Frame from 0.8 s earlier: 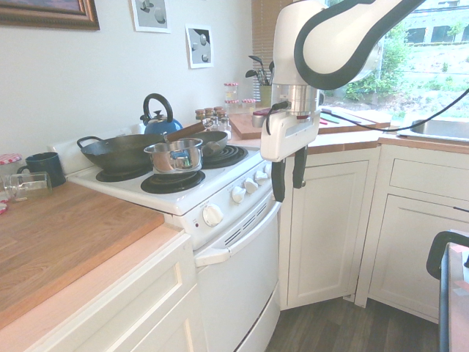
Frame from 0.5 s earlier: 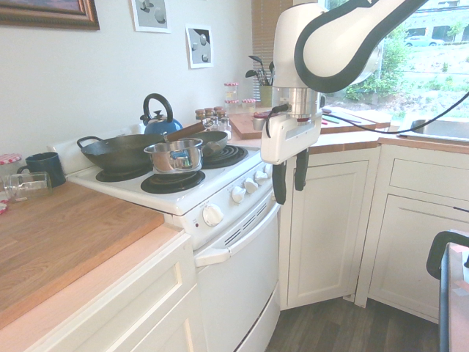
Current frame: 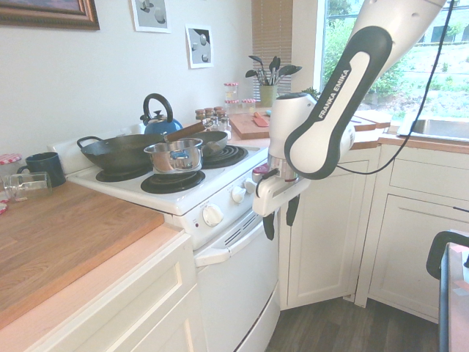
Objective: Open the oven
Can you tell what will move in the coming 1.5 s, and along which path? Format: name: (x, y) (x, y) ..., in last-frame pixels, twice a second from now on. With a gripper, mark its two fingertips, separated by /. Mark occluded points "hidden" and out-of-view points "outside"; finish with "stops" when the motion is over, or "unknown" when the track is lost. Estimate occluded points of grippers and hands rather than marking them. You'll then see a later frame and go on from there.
robot gripper: (270, 240)/(289, 226) (252, 240)/(270, 226) (241, 241)/(257, 228) (254, 246)/(269, 232)

